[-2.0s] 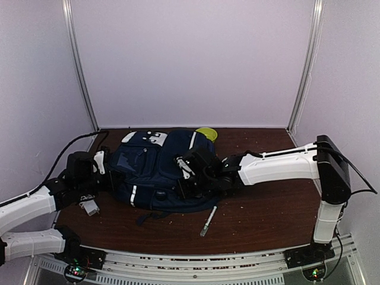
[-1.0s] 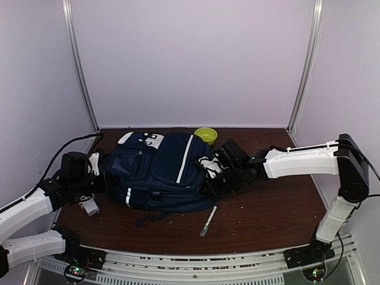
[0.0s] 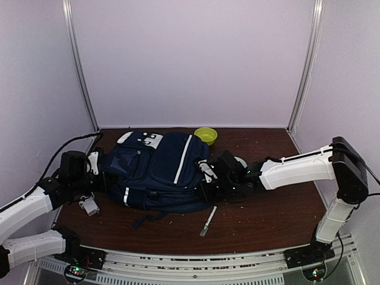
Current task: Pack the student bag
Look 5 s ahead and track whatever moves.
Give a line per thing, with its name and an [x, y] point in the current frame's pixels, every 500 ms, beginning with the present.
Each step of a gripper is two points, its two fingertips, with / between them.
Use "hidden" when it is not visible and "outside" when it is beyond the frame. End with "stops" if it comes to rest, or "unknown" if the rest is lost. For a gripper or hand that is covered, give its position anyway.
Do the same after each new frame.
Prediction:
navy blue backpack: [157, 172] [156, 171] [158, 172] [158, 172] [158, 172] [158, 172] [157, 173] [156, 174] [153, 176] stops
robot's left gripper: [114, 177]/[115, 177] [113, 176]/[114, 176] [138, 157]/[146, 168] [196, 183]/[197, 202] [197, 179]/[198, 194] [196, 181]/[197, 188] [189, 183]/[189, 184] [175, 184]/[176, 184] [178, 193]/[178, 194] stops
robot's right gripper: [198, 192]/[198, 192] [207, 188]/[208, 188] [208, 190]/[208, 190] [206, 190]/[206, 190] [207, 189]/[207, 189] [207, 188]/[207, 188] [205, 183]/[205, 183] [201, 179]/[201, 179] [197, 194]/[197, 194] [190, 202]/[192, 201] [207, 181]/[213, 181]

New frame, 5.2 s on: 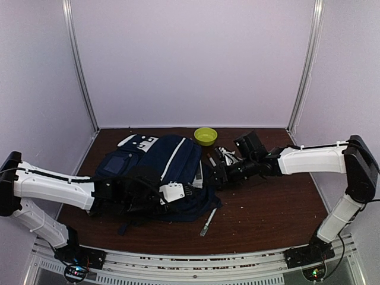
white marker pen: [208, 221] [208, 221] [208, 221] [208, 221] [208, 221] [208, 221] [208, 223] [205, 228] [203, 234] stops
robot's left gripper: [176, 191]/[176, 192] [173, 189]/[173, 190] [171, 188]/[171, 189] [171, 188]/[171, 189] [171, 188]/[171, 189] [171, 188]/[171, 189] [170, 190]/[170, 191] [153, 185]/[163, 202] [129, 194]/[139, 198] [116, 190]/[128, 191] [107, 145]/[118, 145]
robot's right gripper: [204, 183]/[209, 184] [179, 185]/[182, 186] [186, 183]/[189, 183] [186, 194]/[190, 193] [178, 196]/[181, 195] [181, 192]/[181, 192] [202, 173]/[202, 173] [204, 171]/[205, 171] [203, 174]/[203, 174] [194, 182]/[194, 182] [164, 191]/[164, 191]

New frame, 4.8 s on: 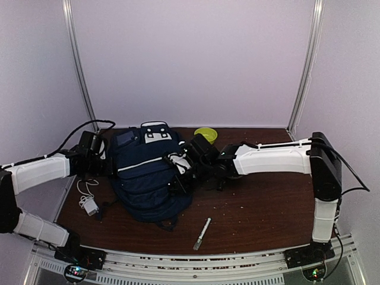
navy blue backpack: [150, 173] [151, 172] [150, 172] [150, 172] [153, 174] [151, 175] [150, 176] [152, 179] stops
robot's left gripper: [107, 169]/[119, 168] [146, 157]/[154, 168] [161, 178]/[165, 194] [160, 182]/[160, 183] [151, 189]/[152, 190] [151, 191]/[151, 192] [145, 190]/[145, 191] [152, 199]/[152, 200] [158, 185]/[165, 208] [93, 160]/[112, 162] [97, 188]/[110, 187]
robot's right gripper: [170, 190]/[170, 190] [172, 191]/[172, 191] [180, 189]/[180, 189] [190, 179]/[191, 179] [191, 166]/[191, 166] [189, 158]/[189, 158] [183, 155]/[183, 155] [215, 139]/[218, 140] [198, 172]/[203, 170] [184, 185]/[192, 179] [177, 186]/[181, 183]

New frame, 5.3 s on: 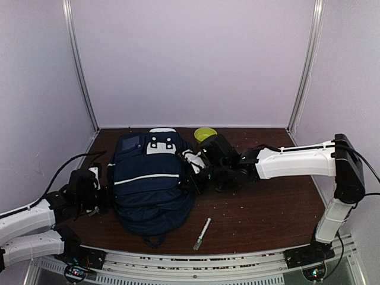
navy blue backpack: [152, 181] [156, 182] [164, 179] [168, 177] [168, 177] [167, 176] [166, 175] [164, 177] [163, 179] stops
white marker pen: [202, 234] [202, 234] [218, 232] [229, 231] stops
robot's left gripper: [106, 191]/[118, 190] [118, 189]/[128, 191] [143, 190]/[152, 199] [109, 134]/[128, 139] [121, 154]/[136, 151] [123, 168]/[123, 168] [125, 179]/[125, 179] [155, 122]/[165, 130] [192, 125]/[189, 141] [198, 142]/[189, 160] [199, 150]/[193, 160]
robot's right gripper: [179, 188]/[179, 188] [177, 199]/[177, 199] [199, 173]/[199, 173] [203, 164]/[203, 164] [203, 164]/[203, 164] [200, 160]/[201, 160] [199, 149]/[200, 149] [199, 155]/[200, 155] [197, 159]/[197, 159] stops

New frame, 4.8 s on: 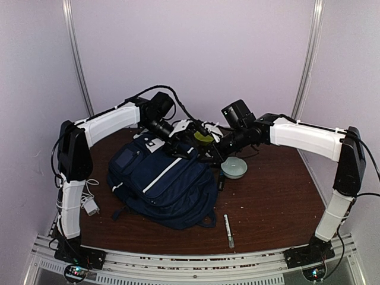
robot's left gripper: [198, 148]/[192, 161] [196, 155]/[196, 155] [201, 145]/[201, 145] [174, 124]/[178, 130] [124, 151]/[139, 154] [122, 168]/[137, 170] [146, 146]/[159, 166] [170, 120]/[175, 141] [186, 129]/[181, 143] [189, 138]/[184, 147] [187, 141]/[187, 142]
robot's right gripper: [199, 159]/[199, 159] [200, 161]/[201, 160] [206, 164]/[207, 163] [204, 166]/[205, 166] [200, 165]/[200, 165] [197, 145]/[197, 145] [195, 142]/[195, 142] stops

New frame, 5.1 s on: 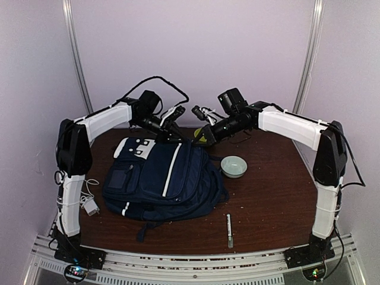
navy blue backpack: [164, 179] [165, 178] [158, 176] [156, 177] [154, 175] [153, 174] stops
robot's left gripper: [187, 141]/[187, 142] [189, 137]/[189, 138] [181, 130]/[181, 131] [178, 131]/[179, 132] [177, 126]/[178, 127] [177, 129]/[178, 130] [175, 129]/[176, 130] [164, 103]/[176, 118] [164, 141]/[181, 161] [168, 150]/[185, 169] [166, 154]/[179, 169]
robot's right gripper: [194, 144]/[194, 144] [199, 155]/[199, 155] [189, 184]/[189, 183] [176, 189]/[176, 189] [177, 179]/[178, 179] [159, 183]/[159, 183] [154, 193]/[161, 187] [201, 150]/[209, 150] [184, 160]/[194, 163] [185, 164]/[187, 164] [186, 164]/[186, 164]

